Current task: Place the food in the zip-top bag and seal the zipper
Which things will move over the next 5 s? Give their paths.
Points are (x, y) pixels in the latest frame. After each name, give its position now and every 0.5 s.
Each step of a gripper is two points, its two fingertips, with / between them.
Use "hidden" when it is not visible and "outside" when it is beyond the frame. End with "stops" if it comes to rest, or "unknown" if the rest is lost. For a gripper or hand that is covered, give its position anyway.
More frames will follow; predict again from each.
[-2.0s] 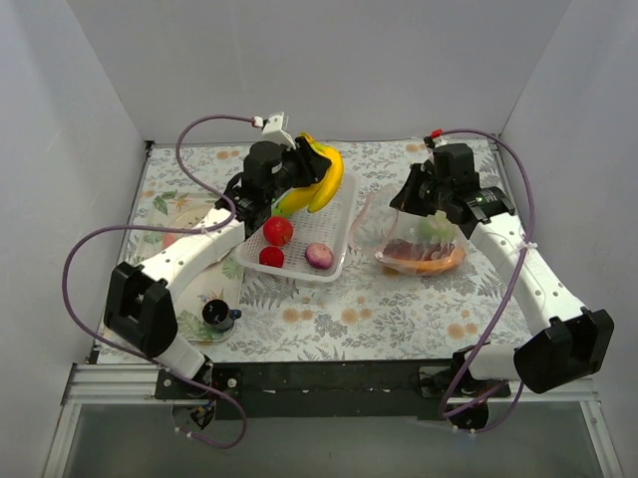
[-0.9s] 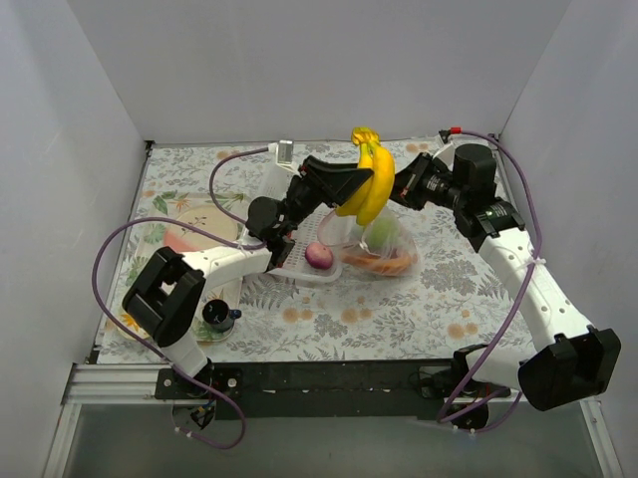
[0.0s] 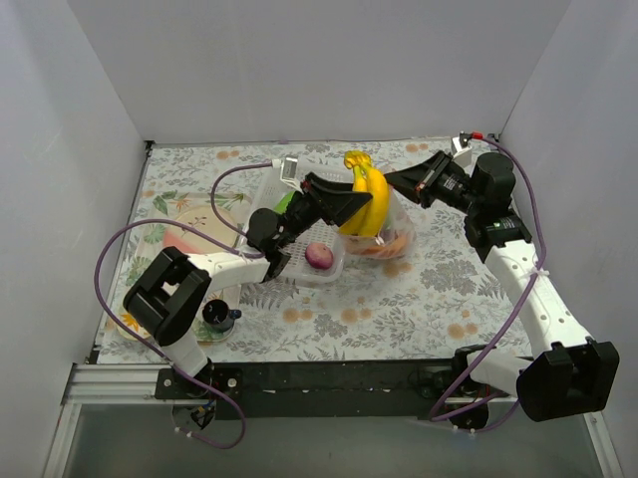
yellow banana bunch: (367, 199) (366, 194) (365, 196) (364, 194) (364, 194) (364, 194) (364, 194) (367, 173) (379, 179) (382, 183) (386, 186)
clear zip-top bag: (379, 221) (380, 225) (385, 227) (374, 227) (378, 227) (374, 224) (375, 225) (366, 222) (372, 223) stops
long orange sausage: (379, 248) (380, 252) (384, 258) (373, 255) (378, 257) (376, 255) (376, 257) (360, 252) (364, 253) stops
pale green cabbage: (384, 219) (387, 221) (398, 229) (386, 228) (392, 231) (388, 228) (388, 230) (377, 232) stops
robot's left gripper: (366, 186)/(371, 194) (358, 182)/(372, 188) (353, 189)/(378, 205) (336, 186)/(362, 195) (315, 196)/(335, 197) (314, 197)/(330, 195) (325, 201)/(333, 201) (346, 184)/(348, 183) (355, 187)/(357, 187) (358, 190)/(359, 190) (359, 191)/(361, 192)
robot's right gripper: (383, 176)/(383, 176) (385, 175)/(385, 175) (385, 177)/(385, 177) (387, 175)/(387, 175) (388, 176)/(388, 176) (389, 175)/(389, 175) (389, 175)/(389, 175) (390, 192)/(391, 193) (400, 181)/(405, 182) (399, 166)/(420, 166) (373, 153)/(399, 140)

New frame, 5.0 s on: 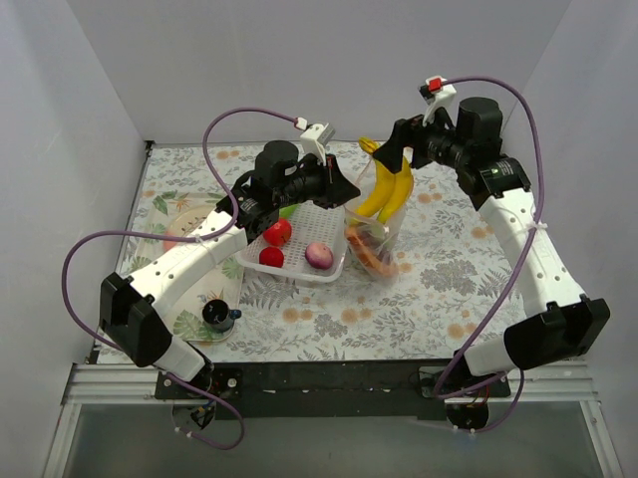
yellow banana bunch: (386, 186) (391, 189) (399, 191) (401, 196) (402, 196) (400, 190) (390, 191) (395, 200) (394, 211) (400, 217) (403, 215)
clear zip-top bag: (376, 221) (378, 221) (380, 218) (382, 220) (382, 219) (379, 218) (378, 219) (384, 219) (383, 219) (387, 217) (391, 213)
long orange sausage: (367, 255) (368, 255) (366, 254) (363, 255) (363, 255) (358, 252) (355, 250) (359, 250) (358, 249) (361, 248) (370, 246)
robot's left gripper: (359, 191)/(361, 192) (359, 191)/(361, 191) (358, 189)/(360, 190) (359, 187)/(361, 187) (359, 186)/(361, 187) (359, 184)/(361, 184) (366, 183)/(368, 184) (373, 183)/(375, 183) (372, 178)/(374, 178) stops
robot's right gripper: (373, 153)/(399, 140) (359, 151)/(390, 131) (372, 151)/(395, 130) (379, 160)/(393, 141) (384, 167)/(391, 157) (382, 153)/(394, 144) (374, 161)/(392, 156) (386, 166)/(407, 162) (381, 172)/(414, 166) (398, 170)/(435, 169) (421, 204)/(435, 205)

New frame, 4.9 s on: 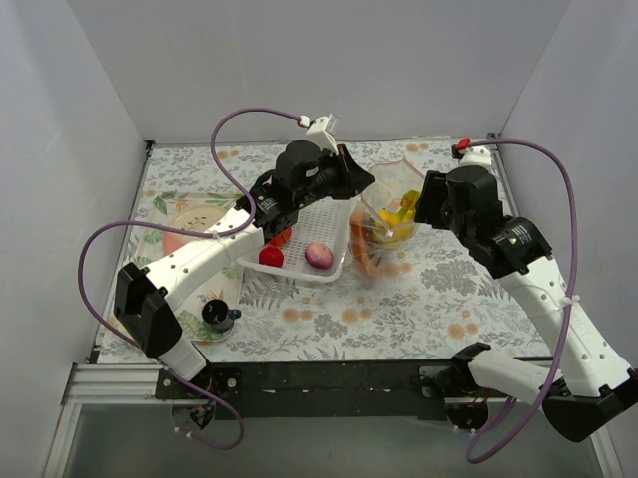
yellow banana bunch: (399, 218) (421, 201) (408, 226) (404, 233) stops
clear zip-top bag: (386, 217) (412, 199) (397, 220) (392, 225) (390, 226) stops
red onion: (319, 256) (319, 256) (319, 256) (319, 256) (319, 256) (320, 255) (313, 229) (329, 200) (363, 208) (372, 214) (382, 221)
long orange sausage: (361, 248) (407, 239) (399, 256) stops
pale green cabbage: (383, 228) (413, 213) (398, 221) hidden hidden hidden hidden hidden hidden hidden hidden
dark purple food piece: (370, 239) (409, 225) (388, 242) (382, 246) (379, 246) stops
robot's left gripper: (372, 177)/(374, 177) (383, 177)/(384, 177) (370, 199)/(388, 198) (287, 184)/(316, 175) (292, 239)/(323, 232) (307, 256)/(327, 250) (302, 235)/(320, 230) (310, 195)/(329, 190) (353, 204)/(381, 199) (325, 197)/(359, 192) (264, 208)/(300, 201)
robot's right gripper: (418, 203)/(442, 206) (434, 155)/(434, 155) (412, 193)/(412, 193) (392, 188)/(392, 188) (387, 192)/(387, 192) (386, 192)/(386, 192) (386, 192)/(386, 192) (383, 189)/(383, 189) stops

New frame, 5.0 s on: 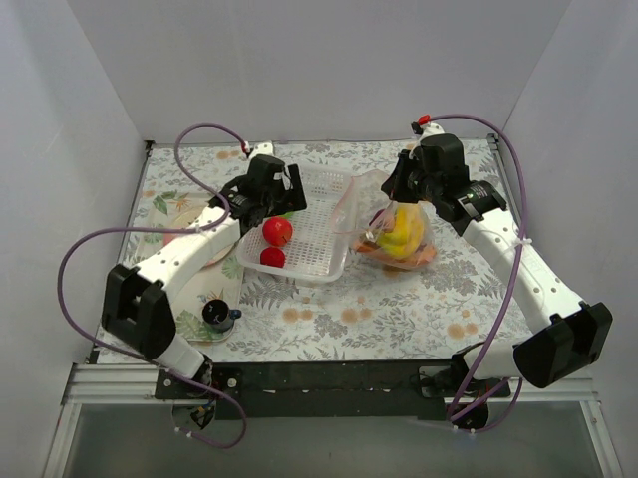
large red tomato: (277, 231) (277, 231) (280, 232) (283, 233) (284, 233) (287, 210) (326, 194) (368, 215) (369, 219) stops
robot's left gripper: (265, 206)/(300, 198) (262, 218)/(296, 212) (262, 230)/(295, 225) (269, 231)/(296, 226) (269, 238)/(300, 233) (276, 218)/(304, 214) (313, 201)/(340, 196) (349, 213)/(383, 208) (309, 199)/(346, 195) (253, 248)/(288, 249) (258, 252)/(287, 253)

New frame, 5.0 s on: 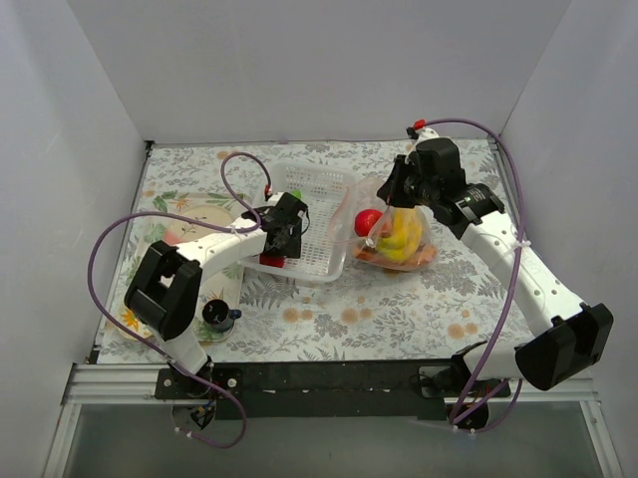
yellow banana bunch: (401, 236) (401, 236) (401, 236) (401, 236) (401, 236) (400, 235) (400, 235) (398, 235) (389, 232) (380, 231) (373, 237)
clear zip-top bag: (385, 226) (385, 226) (385, 226) (385, 227) (385, 226) (384, 225) (384, 225) (383, 226) (376, 229) (369, 231) (365, 233)
large red tomato: (369, 222) (369, 222) (369, 223) (369, 222) (369, 222) (367, 221) (367, 221) (366, 222) (359, 224) (352, 225) (346, 227)
small red fruit: (271, 258) (279, 258) (315, 207) (342, 222) (349, 229) (347, 228) (347, 228) (346, 229) (342, 232) (336, 235) (331, 236)
green cucumber: (286, 207) (286, 207) (286, 207) hidden hidden (286, 207) (288, 207) (296, 204) (333, 194) (353, 178) (342, 197)
long orange sausage: (395, 260) (395, 260) (395, 260) (395, 260) (395, 260) (395, 260) (395, 260) (393, 260) (384, 259) (376, 259) (371, 263)
white perforated basket: (299, 222) (299, 222) (299, 222) (299, 222) (299, 222) (299, 222) (297, 222) (297, 222) (294, 221) (291, 221) (285, 220)
robot's left gripper: (258, 252)/(287, 253) (268, 252)/(290, 253) (302, 196)/(326, 194) (344, 208)/(376, 204) (333, 188)/(364, 184) (268, 184)/(300, 182) (275, 205)/(301, 209) (288, 202)/(302, 202) (326, 170)/(338, 170) (354, 178)/(367, 180) (342, 173)/(367, 177)
robot's right gripper: (379, 192)/(379, 192) (379, 192)/(379, 192) (378, 193)/(378, 193) (378, 192)/(378, 192) (379, 192)/(379, 192) (376, 191)/(376, 191) (375, 191)/(375, 191) (374, 191)/(374, 191) (369, 189)/(369, 189) (360, 184)/(360, 184) (356, 181)/(356, 181)

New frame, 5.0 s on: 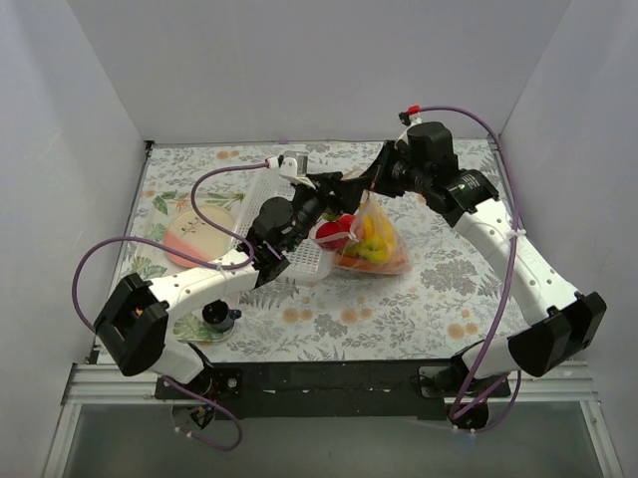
yellow banana bunch: (373, 238) (382, 221) (382, 222) (383, 223) (384, 224) (384, 222) (389, 221) stops
clear zip-top bag: (365, 234) (370, 225) (371, 225) (373, 226) (374, 227) (376, 225) (382, 216) (385, 212) (382, 208) stops
large red tomato: (345, 227) (359, 223) (360, 224) (363, 227) (365, 227) (368, 225) (382, 216) (390, 210) (389, 201) stops
small red fruit: (330, 236) (348, 234) (349, 234) (352, 238) (354, 238) (359, 235) (369, 220) (375, 210) (373, 203) stops
green cucumber: (341, 197) (357, 192) (357, 191) (358, 195) (359, 195) (361, 192) (368, 189) (373, 186) (370, 182) stops
long orange sausage: (371, 264) (373, 254) (374, 255) (375, 256) (376, 257) (377, 256) (378, 252) (379, 250) (382, 247) stops
robot's left gripper: (342, 173)/(367, 178) (345, 173)/(369, 178) (340, 173)/(369, 177) (325, 181)/(341, 182) (328, 213)/(339, 212) (336, 221)/(338, 221) (357, 193)/(359, 192) (371, 185)/(374, 185) (369, 180)/(371, 180) (362, 175)/(365, 175) (363, 175)/(365, 174)
robot's right gripper: (355, 181)/(355, 181) (366, 172)/(366, 172) (372, 173)/(372, 173) (374, 176)/(374, 176) (375, 175)/(375, 175) (377, 175)/(377, 175) (397, 178)/(397, 178) (395, 175)/(395, 175) (375, 175)/(393, 172) (401, 223)/(425, 211) (401, 232)/(427, 219)

